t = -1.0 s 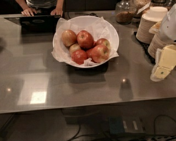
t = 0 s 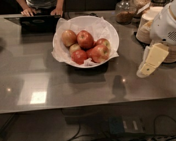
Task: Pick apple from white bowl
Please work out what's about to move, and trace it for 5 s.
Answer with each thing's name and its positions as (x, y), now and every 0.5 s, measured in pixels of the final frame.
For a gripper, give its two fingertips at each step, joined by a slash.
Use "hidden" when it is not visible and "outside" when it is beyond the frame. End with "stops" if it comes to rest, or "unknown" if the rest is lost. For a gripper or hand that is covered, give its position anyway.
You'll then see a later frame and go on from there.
robot gripper with yellow fingers: (140, 75)/(140, 30) (124, 71)/(126, 27) (120, 69)/(122, 26) (114, 67)/(119, 30) (110, 59)/(114, 38) (106, 62)/(112, 36) (103, 62)/(108, 36) (100, 61)/(105, 36) (97, 61)/(103, 37) (96, 61)/(101, 39) (95, 61)/(100, 41)

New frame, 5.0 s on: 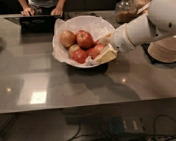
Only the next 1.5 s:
robot gripper with yellow fingers: (95, 61)/(100, 41) (94, 60)/(99, 43) (94, 59)/(98, 44) (94, 56)/(98, 40)

